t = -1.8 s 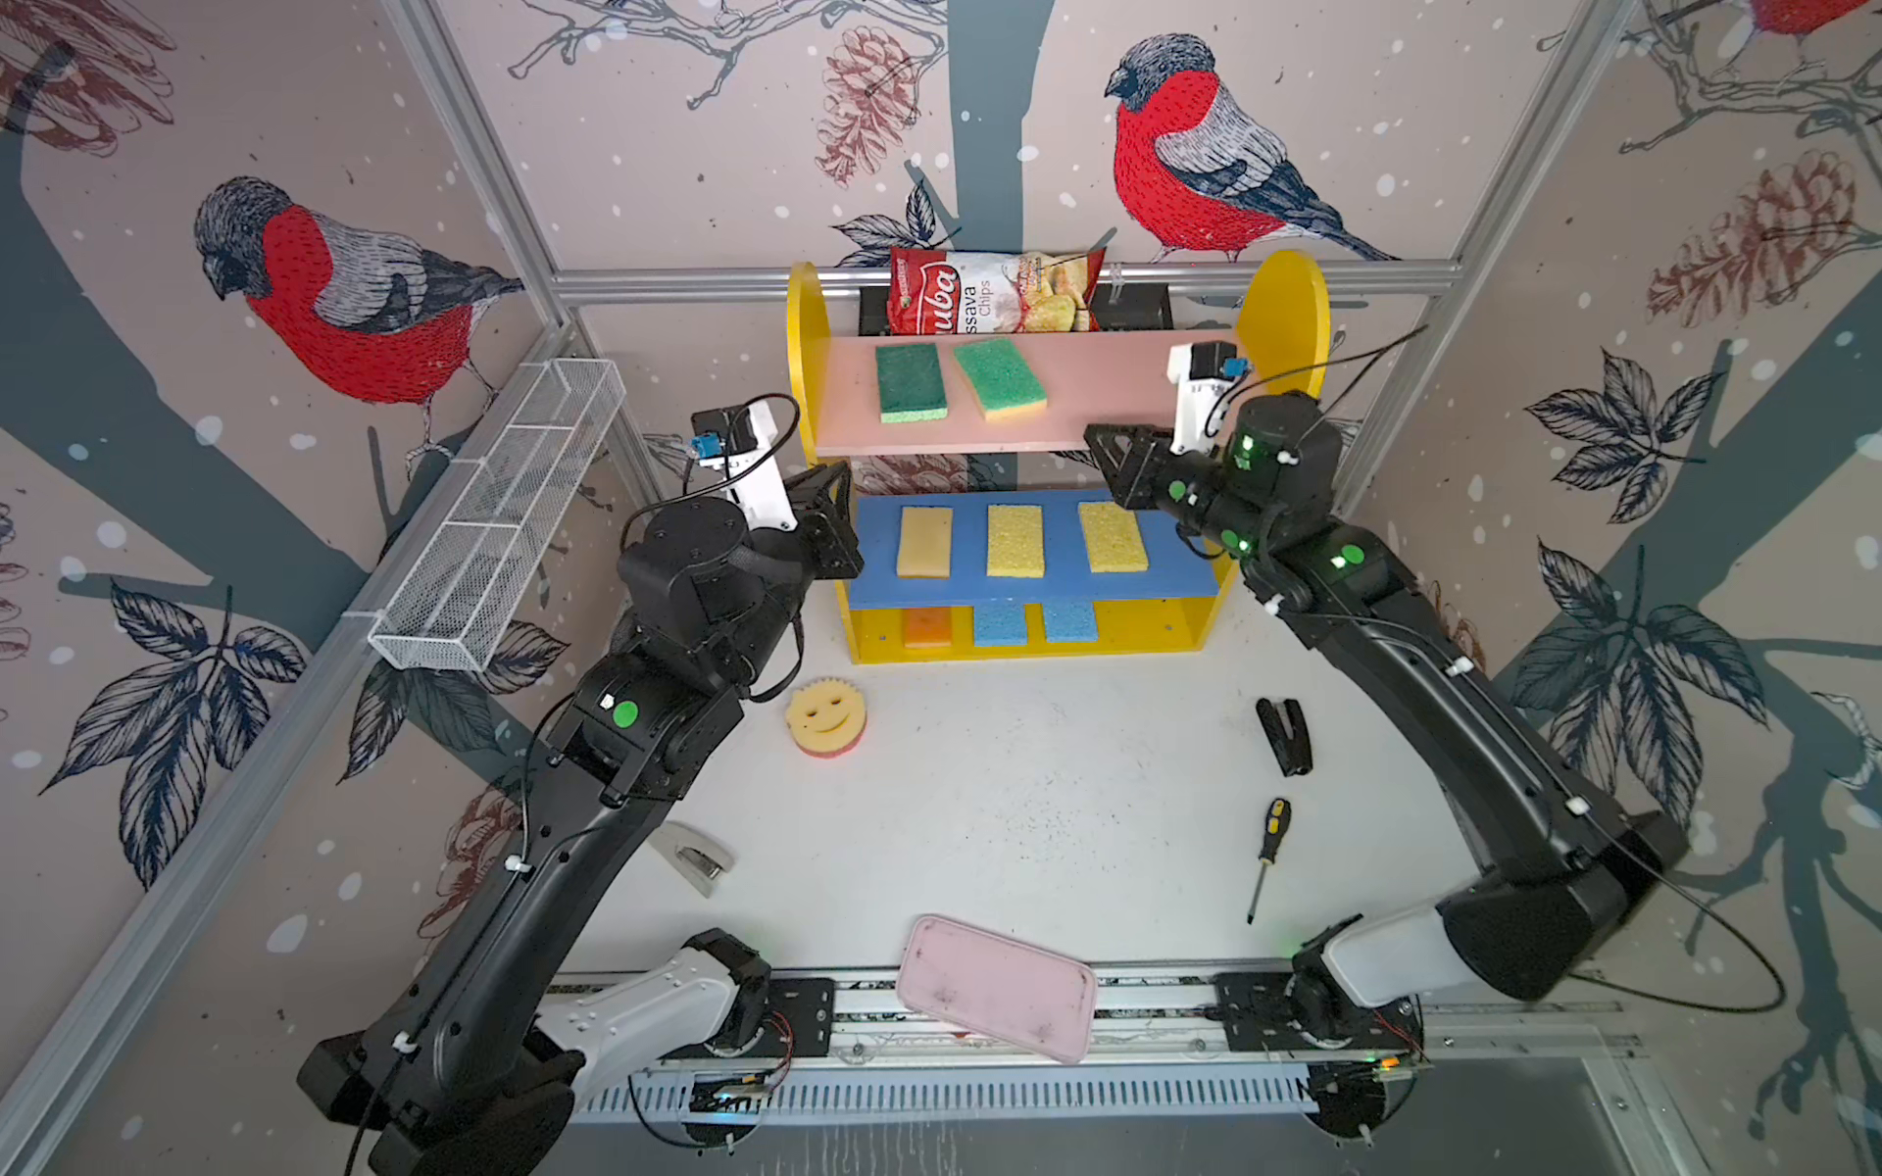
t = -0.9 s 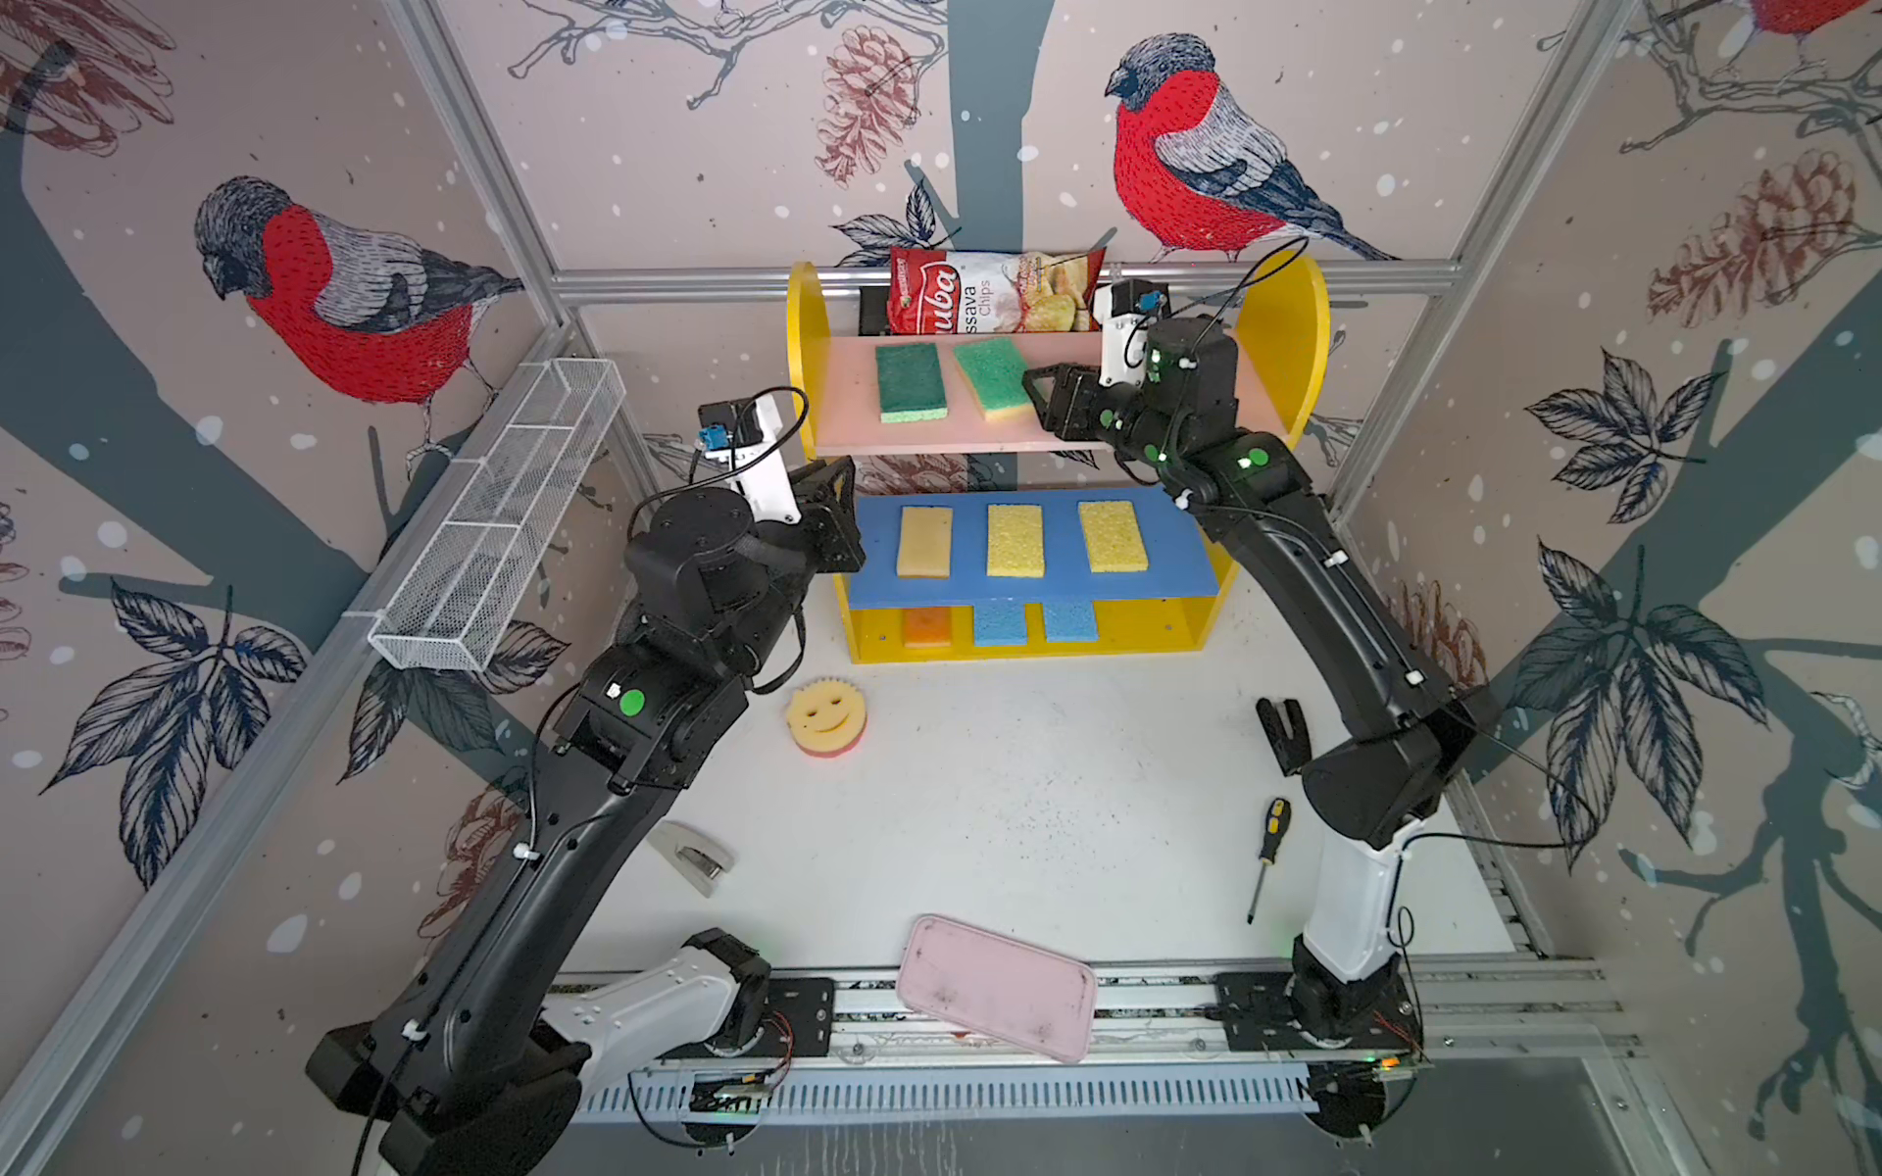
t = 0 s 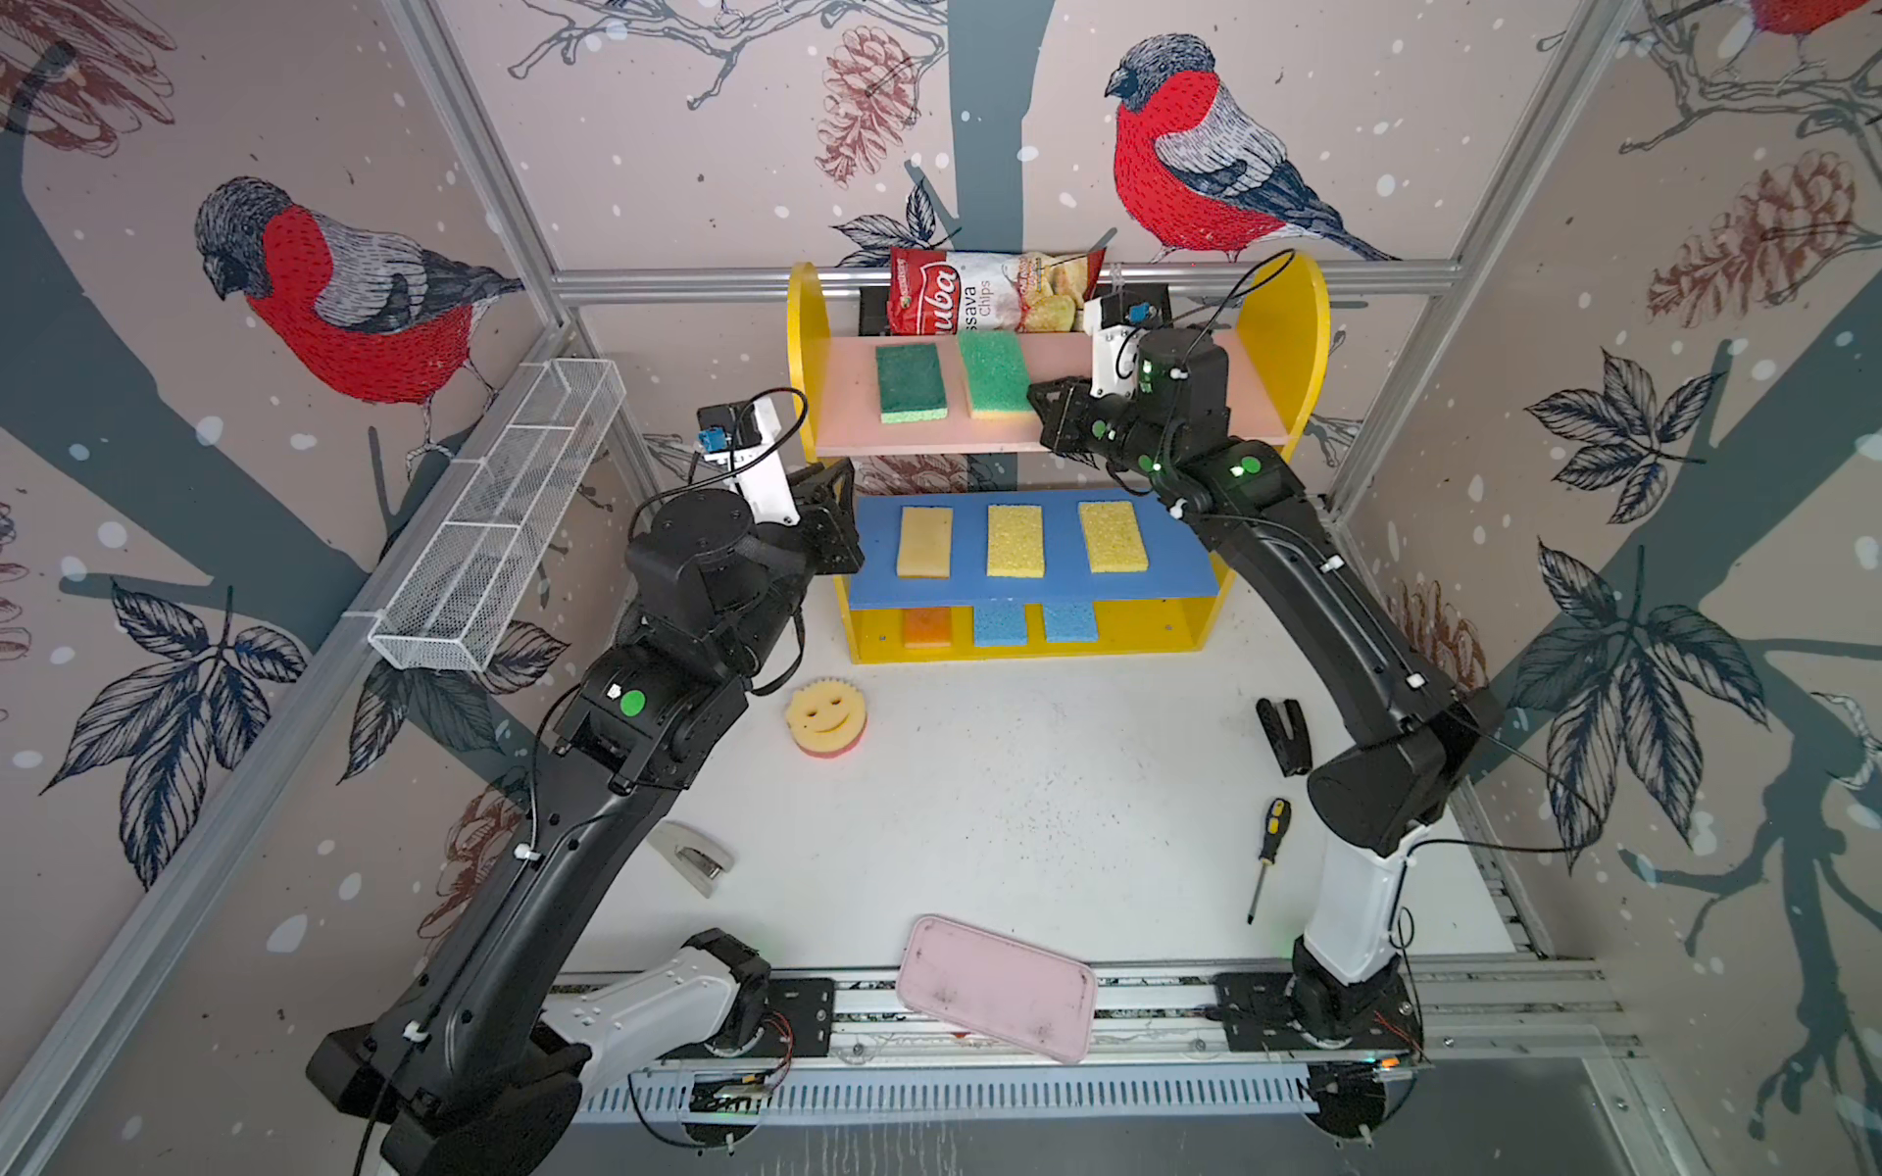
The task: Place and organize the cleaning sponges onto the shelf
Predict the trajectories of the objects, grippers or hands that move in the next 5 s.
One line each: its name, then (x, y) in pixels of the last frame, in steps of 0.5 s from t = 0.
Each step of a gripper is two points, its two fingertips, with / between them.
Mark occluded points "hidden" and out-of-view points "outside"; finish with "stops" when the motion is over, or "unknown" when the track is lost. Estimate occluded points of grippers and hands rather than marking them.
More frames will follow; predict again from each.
robot's left gripper: (824, 466)/(849, 464) (824, 469)/(850, 466) (824, 471)/(851, 468) (833, 467)/(859, 464) (871, 431)/(917, 428) (884, 407)/(953, 405) (847, 409)/(938, 405) (857, 408)/(943, 403) (863, 408)/(946, 398) (867, 407)/(951, 401) (860, 404)/(936, 399)
robot's right gripper: (1027, 391)/(1031, 392) (1034, 394)/(1037, 394) (1036, 384)/(1056, 386) (1023, 383)/(1042, 384) (1010, 398)/(1030, 399) (1013, 417)/(1034, 417) (1062, 468)/(1086, 468) (1141, 496)/(1163, 497) (1175, 501)/(1196, 503) stops

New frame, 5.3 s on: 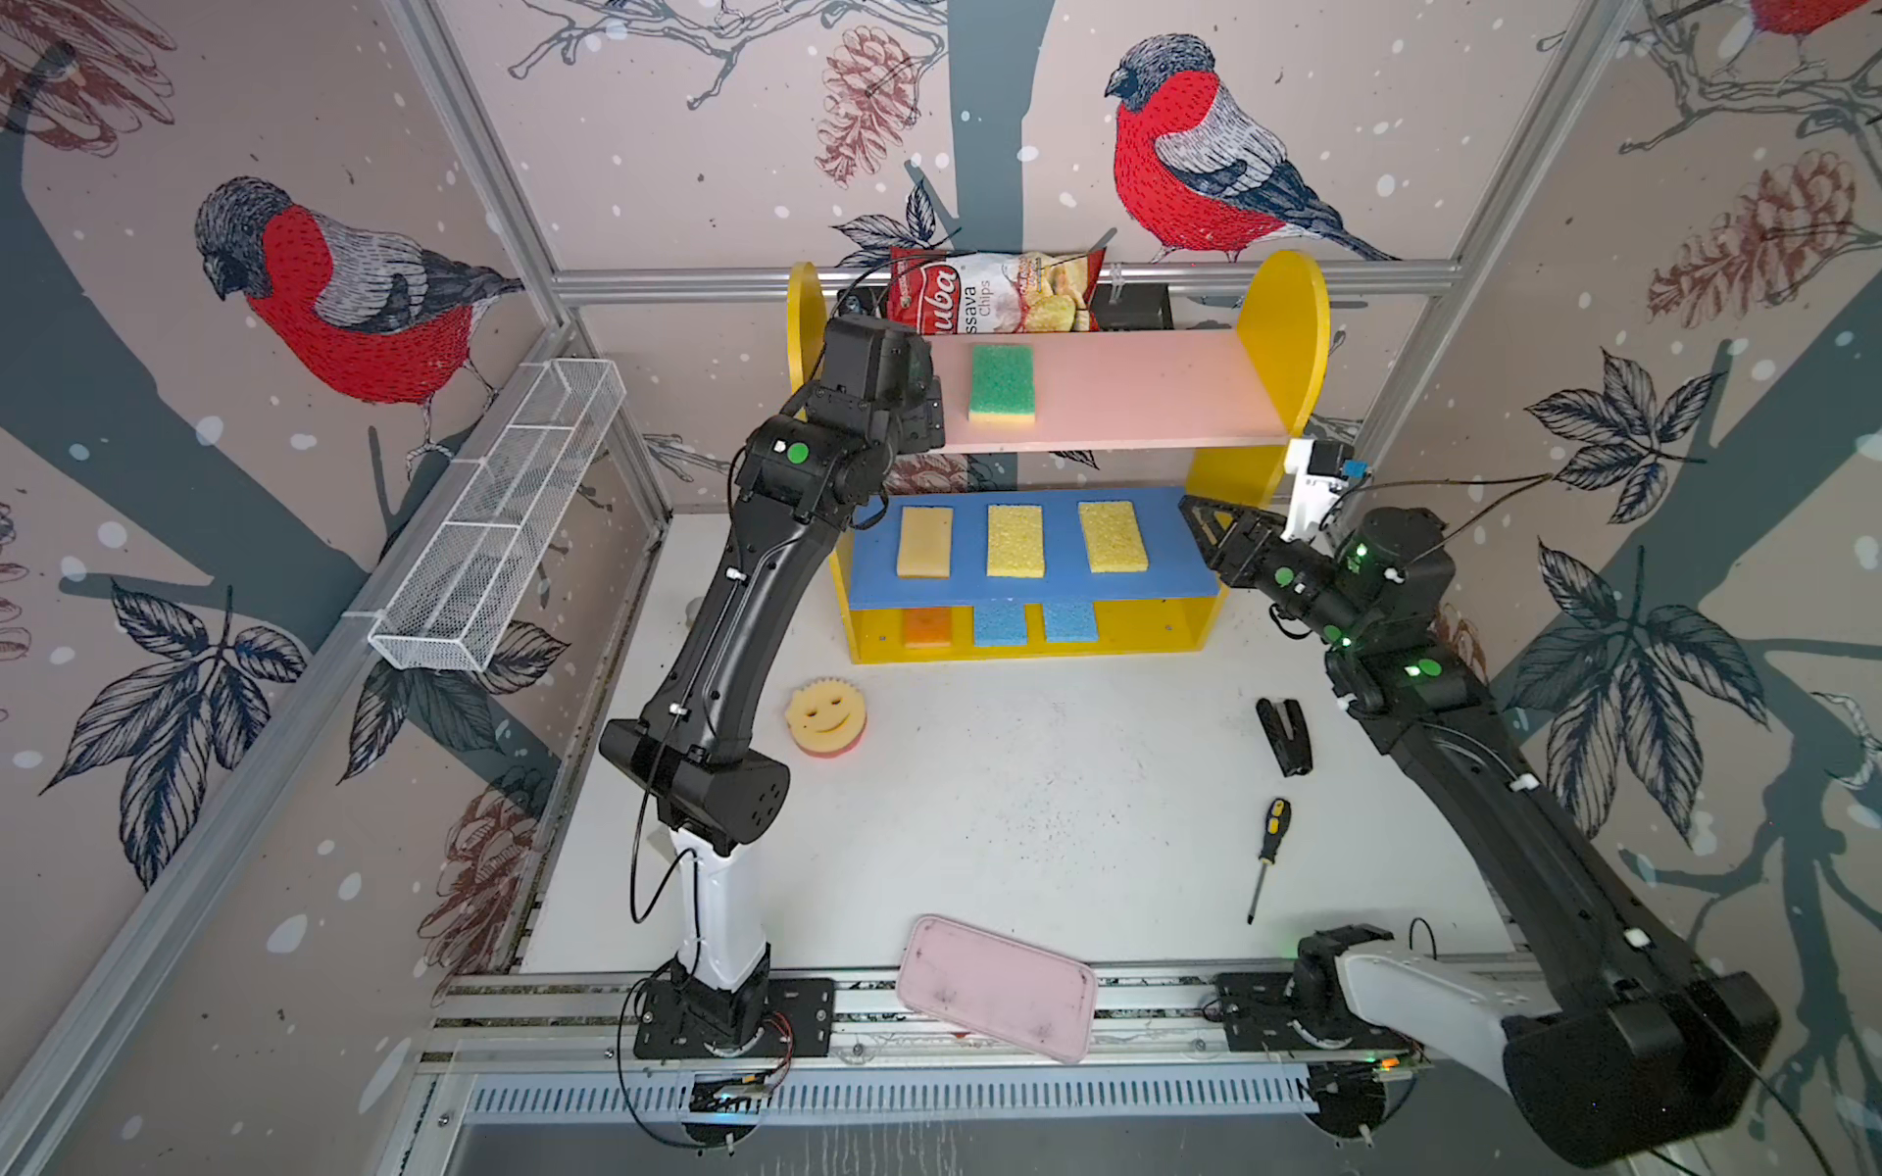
robot's left gripper: (846, 403)/(923, 397) (874, 404)/(946, 399) (870, 399)/(946, 395) (765, 415)/(858, 403) (750, 492)/(842, 487) (737, 501)/(829, 498) stops
robot's right gripper: (1184, 500)/(1202, 504) (1186, 502)/(1204, 506) (1183, 506)/(1201, 510) (1134, 506)/(1152, 507) (1045, 498)/(1049, 498) (1027, 433)/(1028, 433) (1028, 402)/(1029, 402) (1003, 421)/(1005, 421) (1014, 405)/(1015, 405) (1021, 415)/(1023, 416) (1116, 479)/(1119, 479)

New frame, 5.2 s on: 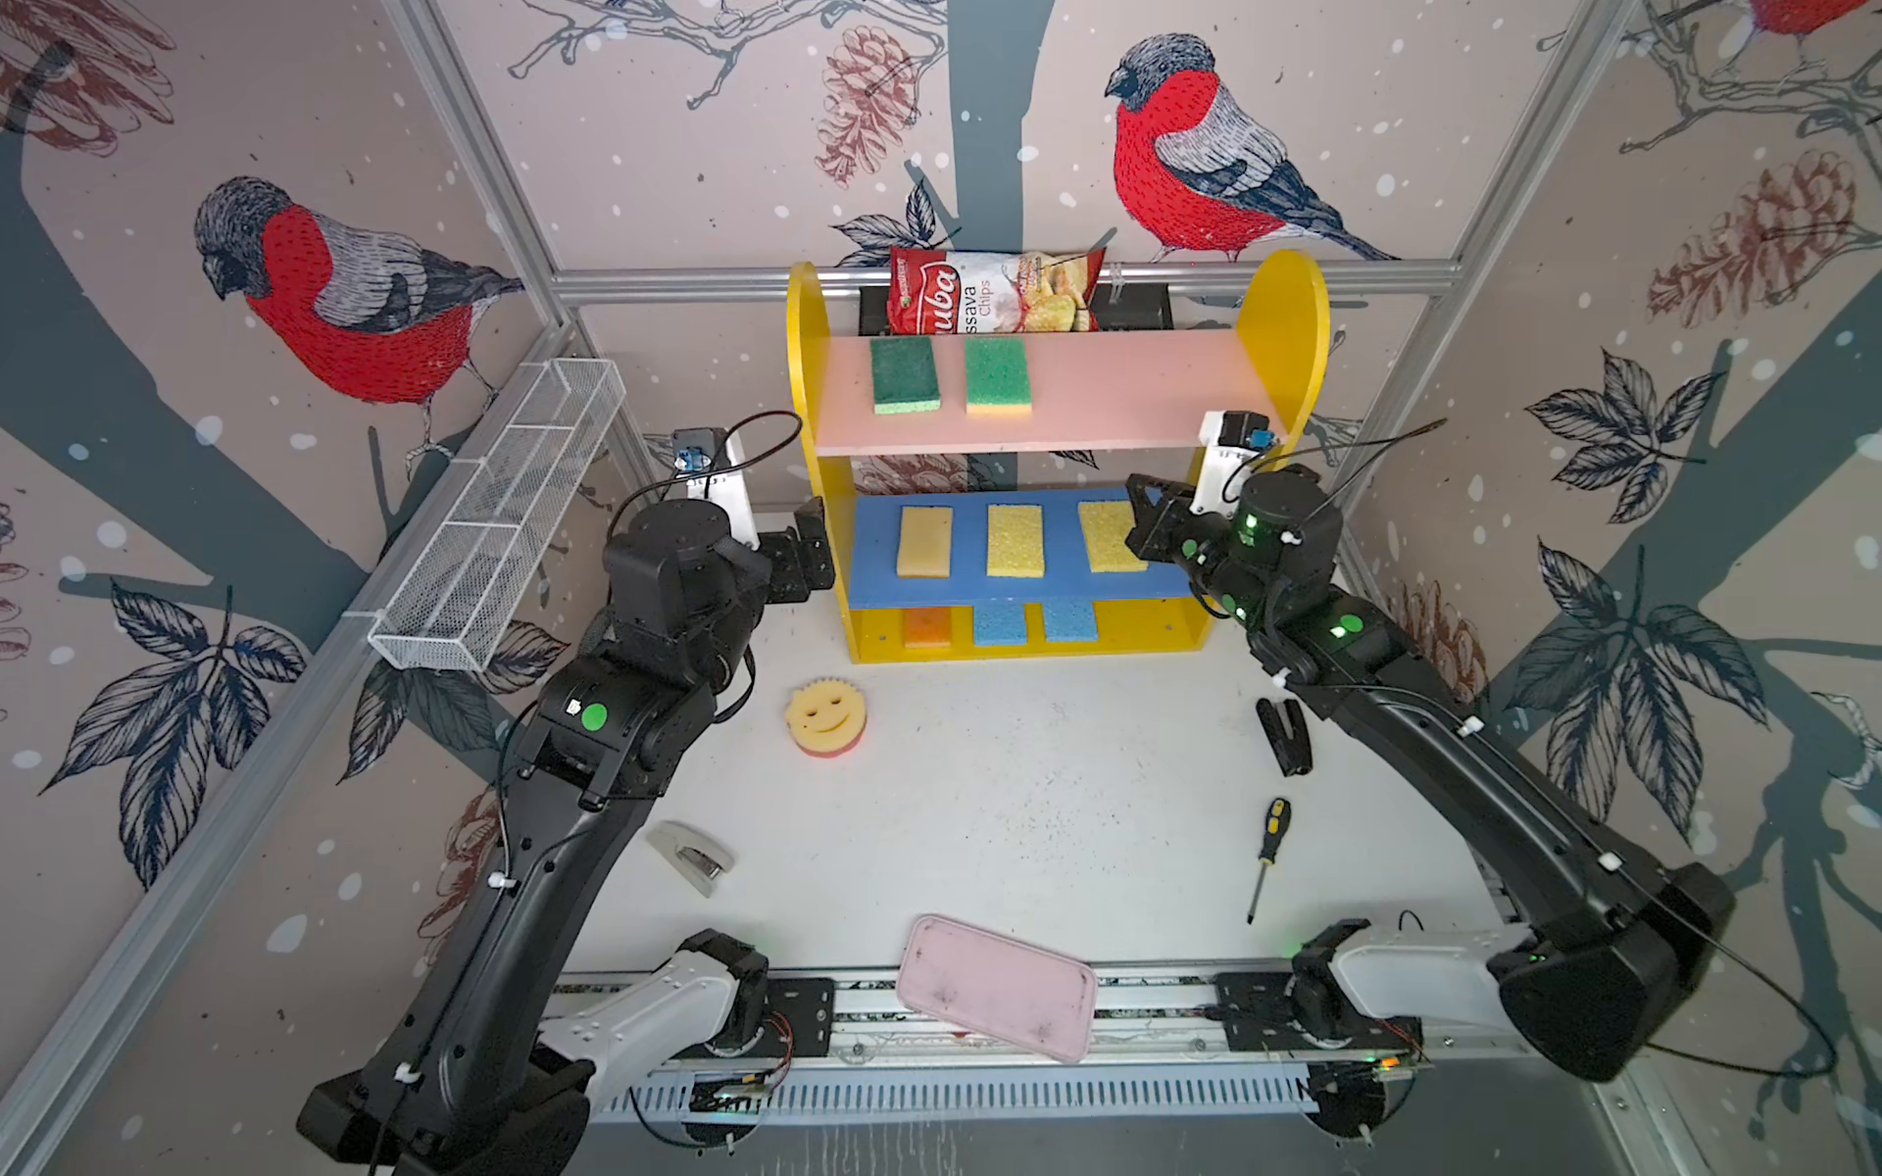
robot's left gripper: (724, 508)/(818, 502) (727, 510)/(820, 502) (726, 514)/(819, 507) (724, 515)/(818, 508) (735, 519)/(824, 505) (772, 576)/(849, 557) (774, 605)/(847, 583) (748, 704)/(816, 664) (765, 763)/(820, 718) (779, 753)/(817, 719) (801, 737)/(804, 735)
robot's right gripper: (1128, 479)/(1131, 480) (1039, 423)/(1041, 423) (1015, 396)/(1018, 397) (1024, 414)/(1027, 414) (1092, 480)/(1099, 480) (1135, 598)/(1144, 597) (1088, 694)/(1107, 691) (1054, 745)/(1088, 736) (1067, 763)/(1106, 751) (1092, 756)/(1132, 749) (1074, 747)/(1113, 741)

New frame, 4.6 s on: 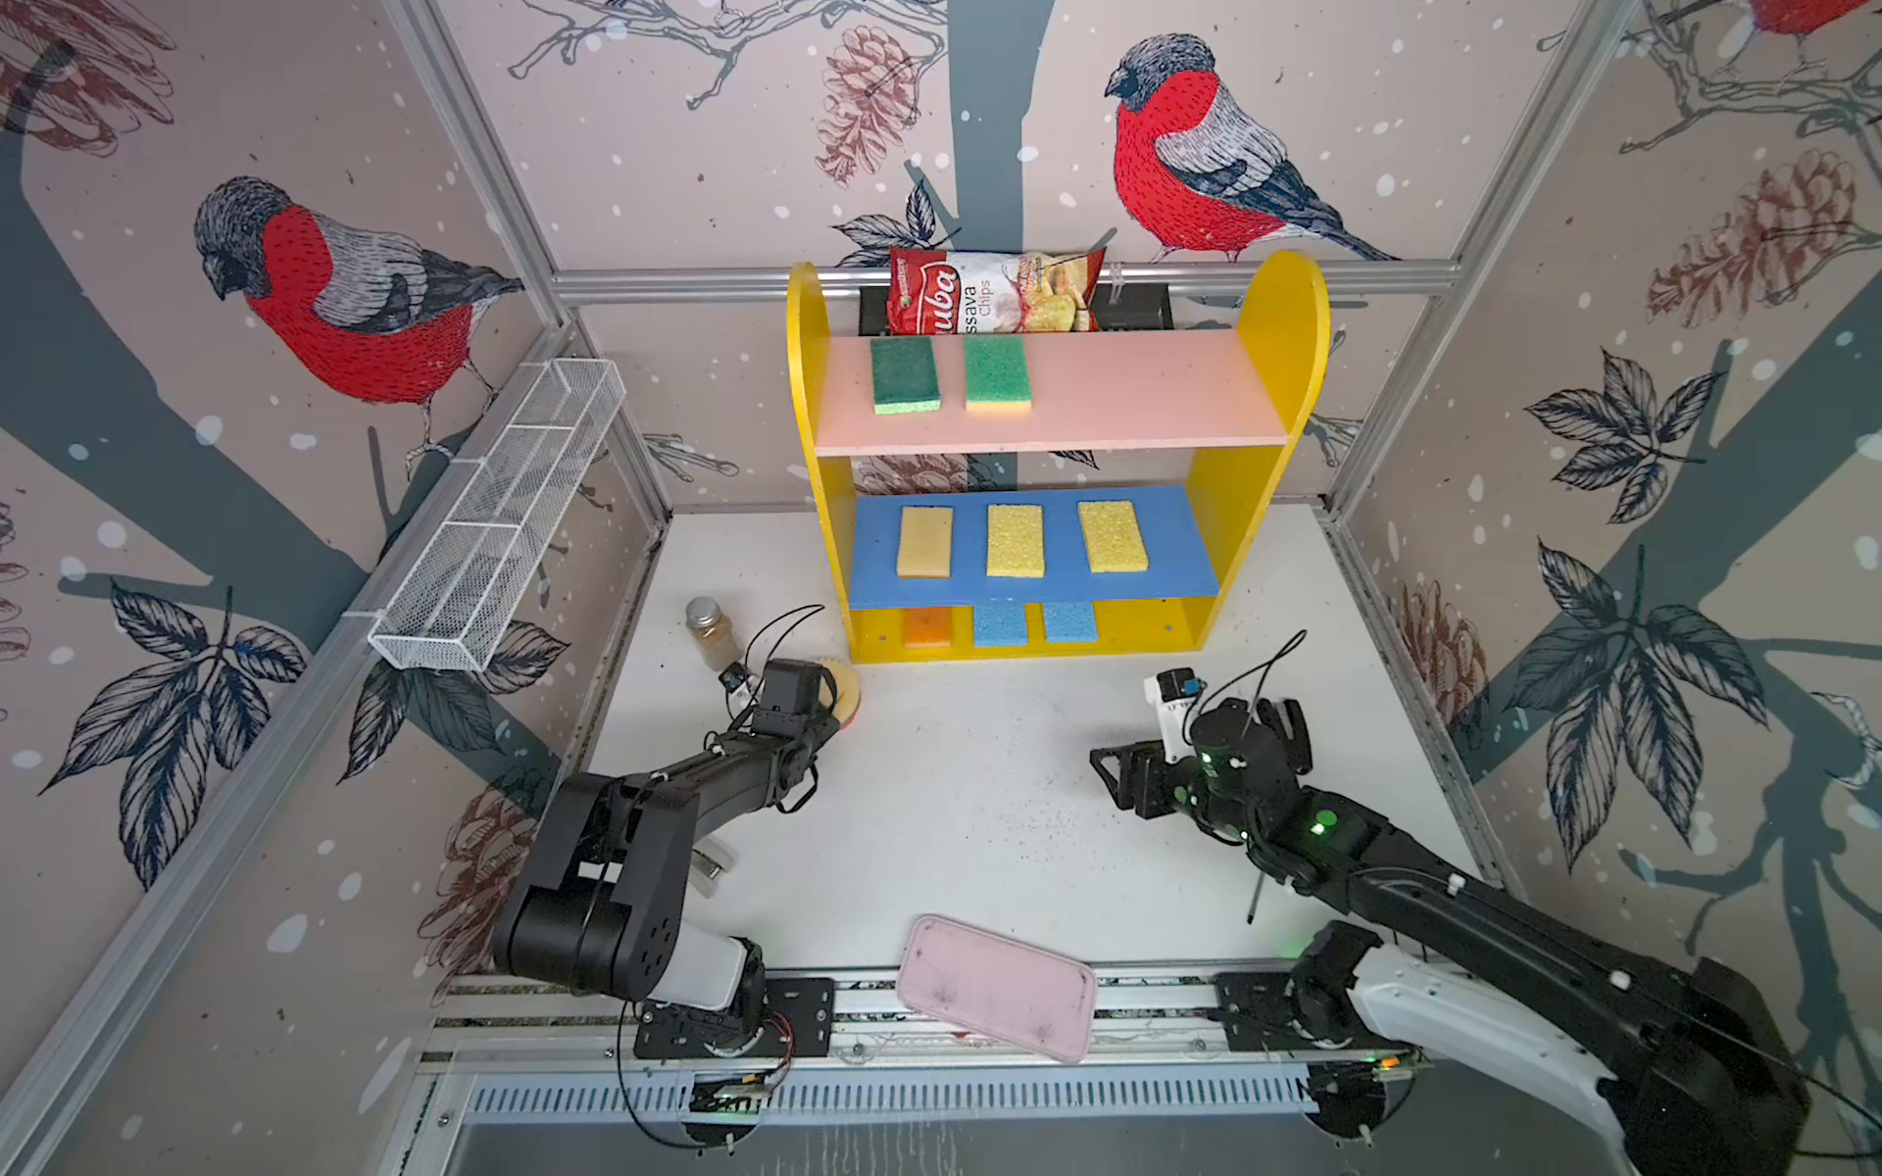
round yellow smiley sponge: (820, 697) (809, 686) (816, 682) (848, 689) (867, 684) (867, 659) (867, 633) stops
robot's left gripper: (792, 742)/(815, 720) (796, 729)/(799, 727) (796, 696)/(800, 695) (845, 688)/(848, 687) (844, 701)/(847, 700) (839, 649)/(843, 648) (836, 639)/(840, 638) stops
robot's right gripper: (1092, 757)/(1132, 750) (1066, 739)/(1104, 733) (999, 698)/(1039, 687) (872, 714)/(913, 694) (957, 482)/(1015, 471) (1023, 352)/(1079, 356) (1002, 378)/(1044, 377) (1026, 377)/(1036, 377) (1057, 376)/(1065, 377) (1042, 384)/(1072, 387) (1033, 385)/(1064, 389)

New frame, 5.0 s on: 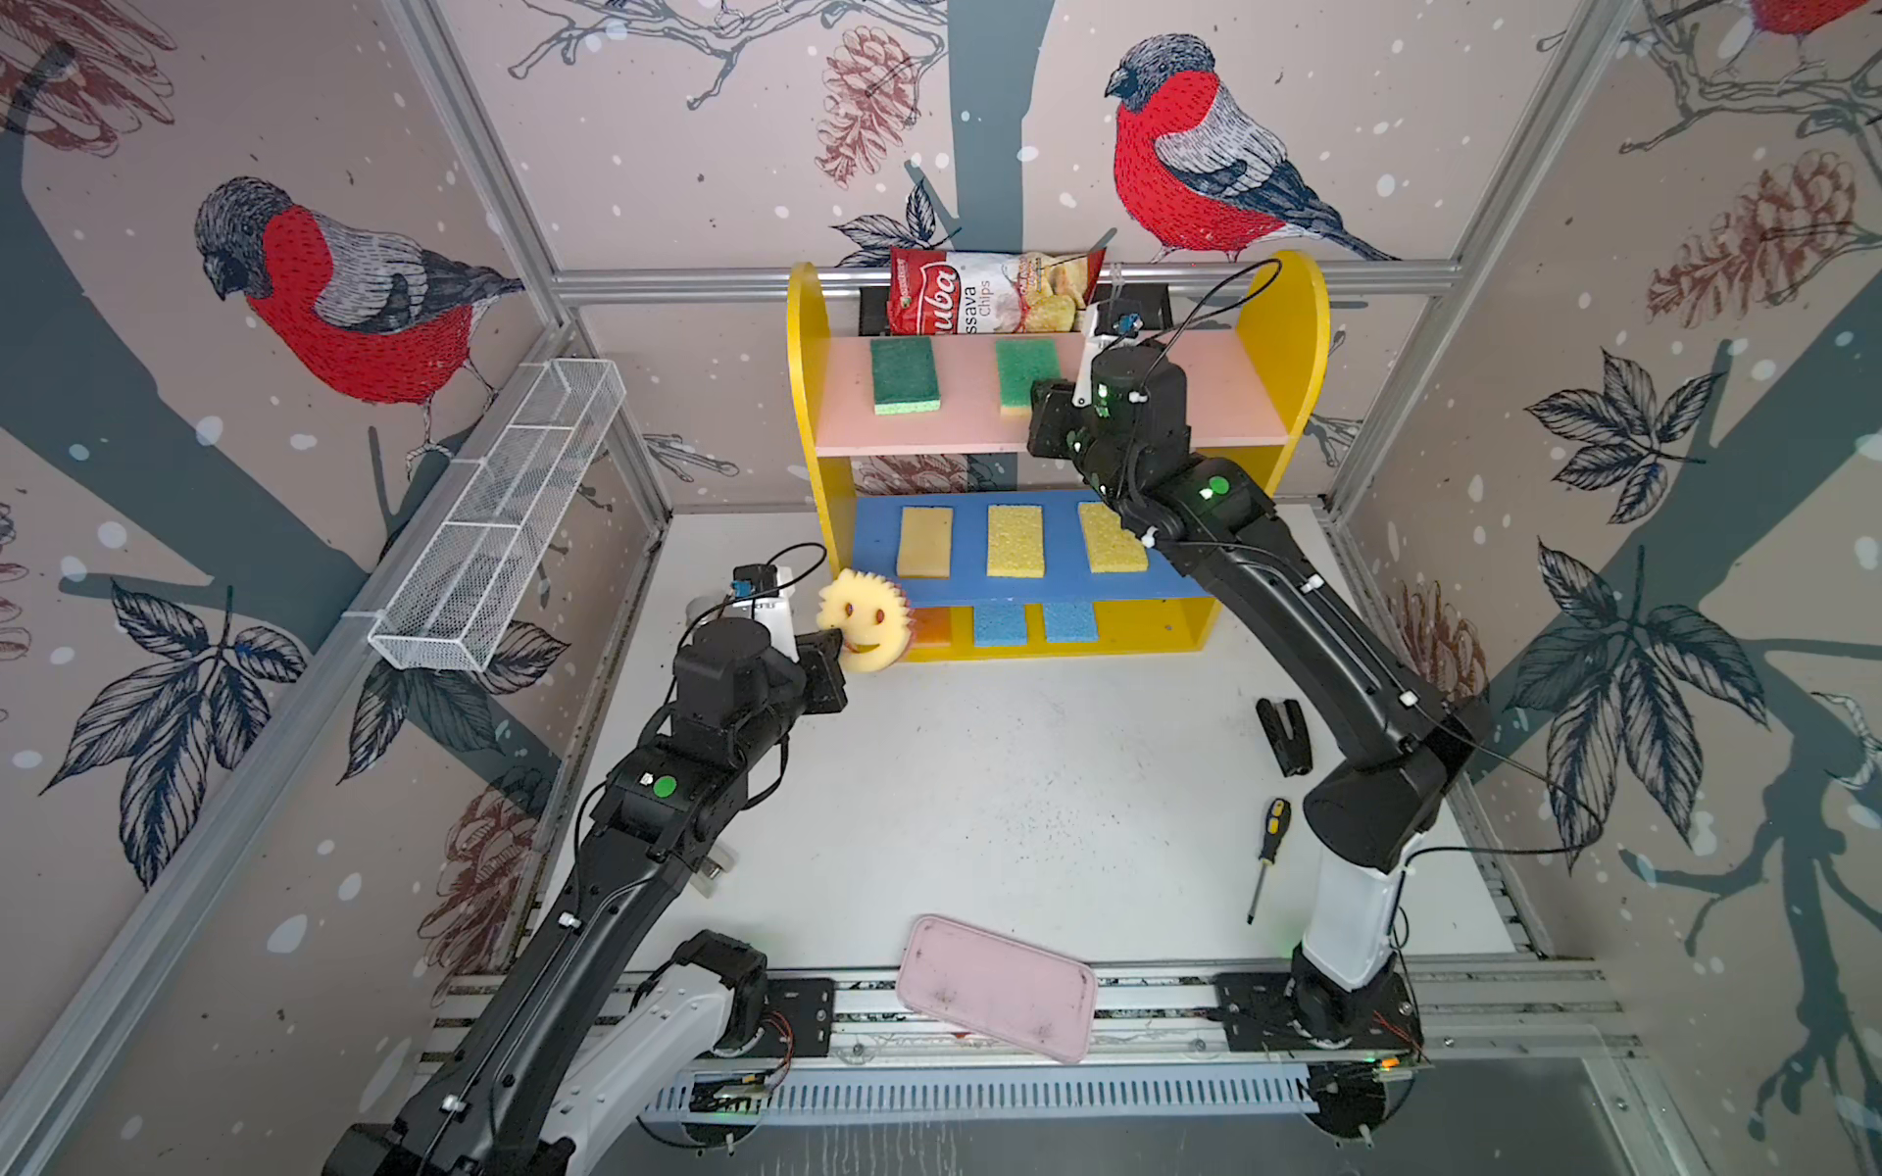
robot's right gripper: (1033, 385)/(1064, 389) (1015, 379)/(1050, 381) (949, 384)/(970, 383) (959, 388)/(968, 388) (940, 387)/(949, 387) (928, 390)/(936, 390) (917, 398)/(925, 397) (950, 393)/(957, 393) (930, 388)/(938, 388) (916, 393)/(923, 393) (930, 401)/(938, 400)

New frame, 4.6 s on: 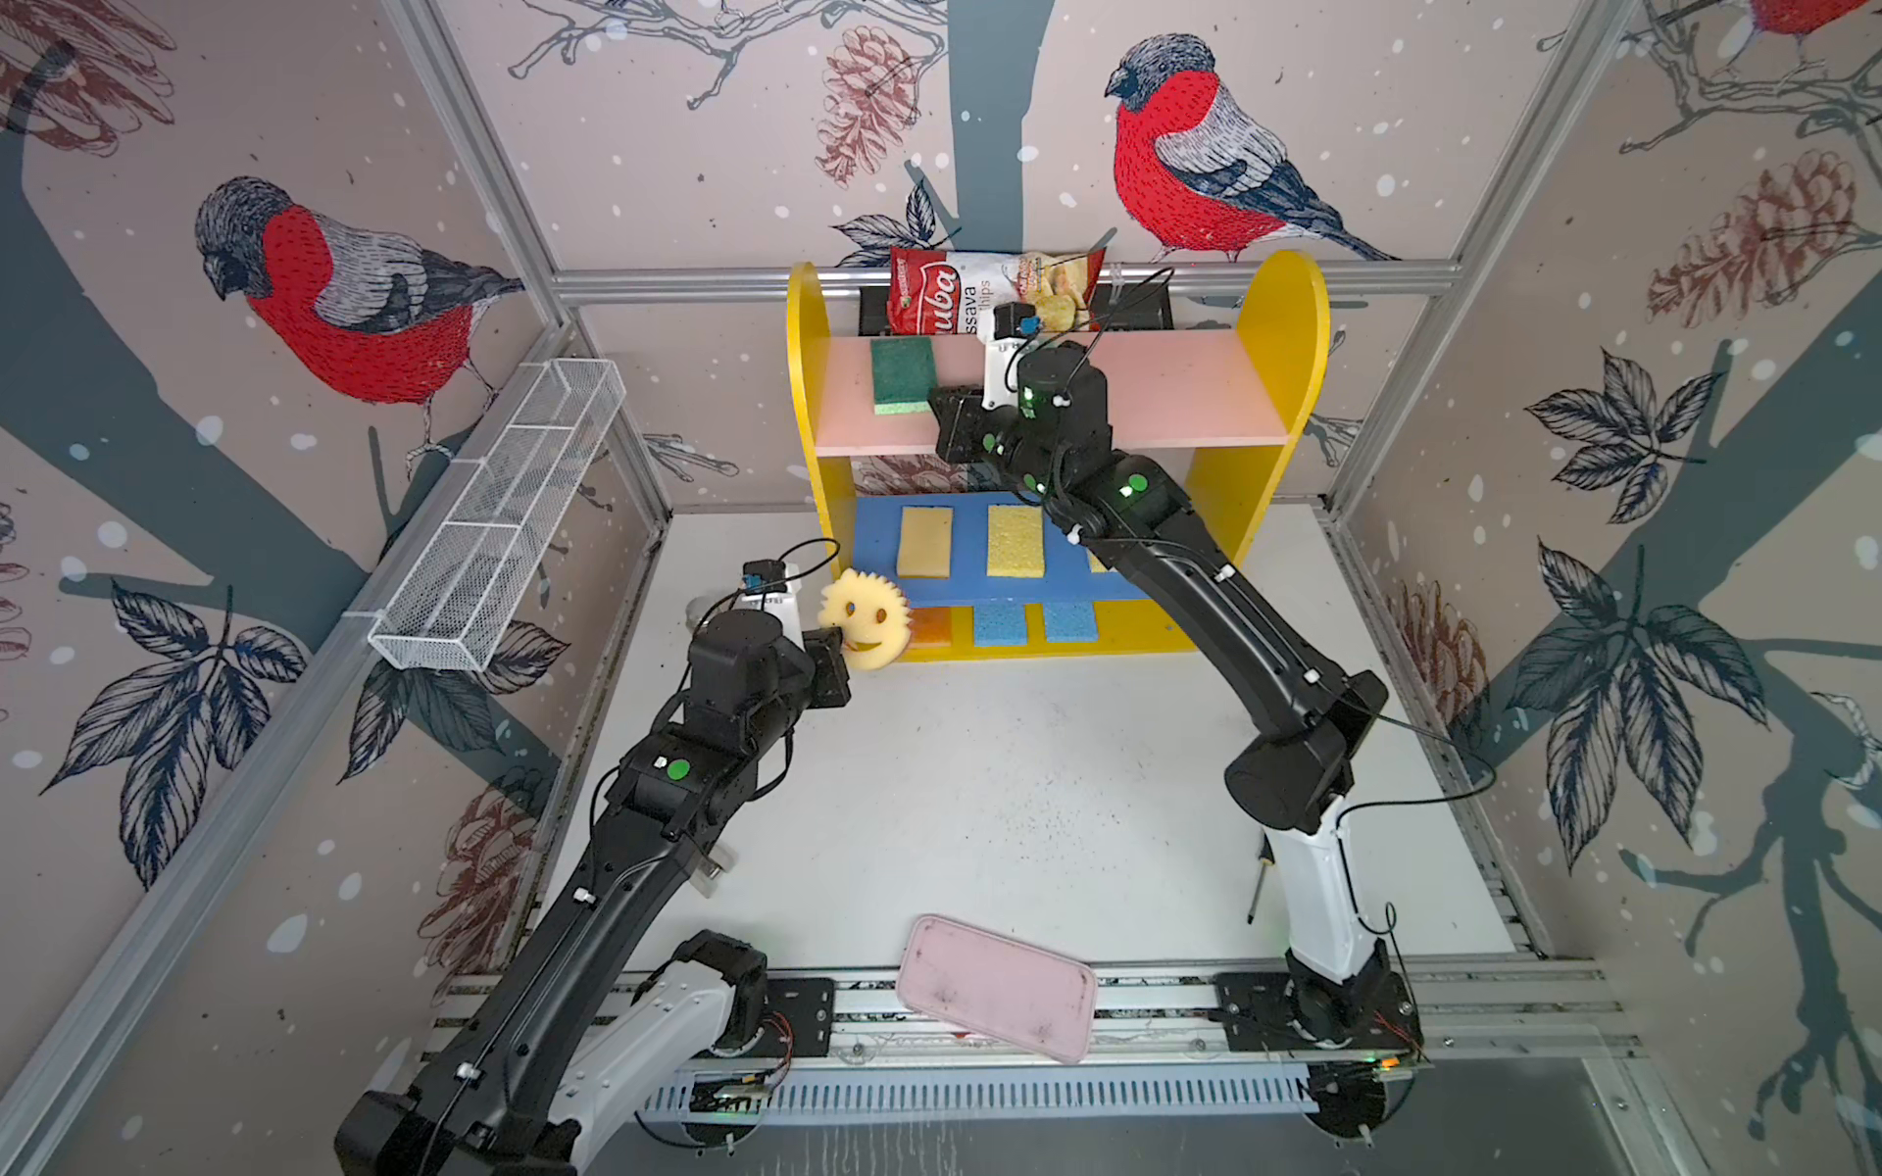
light green sponge: hidden hidden hidden (1029, 376) (1029, 376) (1029, 376) (1029, 376) (1029, 384) (1055, 395) (1079, 403) (1085, 406)
dark green sponge: (906, 373) (906, 373) (906, 373) (906, 373) (906, 373) (906, 373) (906, 373) (906, 375) (928, 385) (948, 394) (953, 397)
round yellow smiley sponge: (865, 620) (863, 620) (862, 620) (860, 620) (855, 597) (851, 554) (857, 537) (867, 528) (869, 504) (935, 440) (1066, 392)
yellow, pink and blue shelf: (1050, 470) (1050, 470) (1050, 470) (1050, 470) (1050, 470) (1050, 470) (1050, 470) (1054, 480) (1080, 492) (1101, 500) (1106, 503)
robot's left gripper: (834, 632)/(839, 632) (832, 630)/(837, 629) (832, 635)/(837, 634) (832, 635)/(837, 635) (828, 623)/(833, 622) (820, 557)/(825, 557) (828, 550)/(834, 550) (837, 545)/(842, 544) (839, 538)/(845, 537) (848, 449)/(854, 448) (1051, 391)/(1059, 392)
robot's right gripper: (929, 392)/(936, 392) (928, 397)/(936, 397) (919, 398)/(926, 397) (968, 410)/(972, 410) (1259, 459)/(1318, 479) (1284, 479)/(1339, 505) (1237, 499)/(1275, 510) (1252, 515)/(1255, 515) (1265, 545)/(1274, 546) (1308, 518)/(1345, 531) (1287, 457)/(1317, 466)

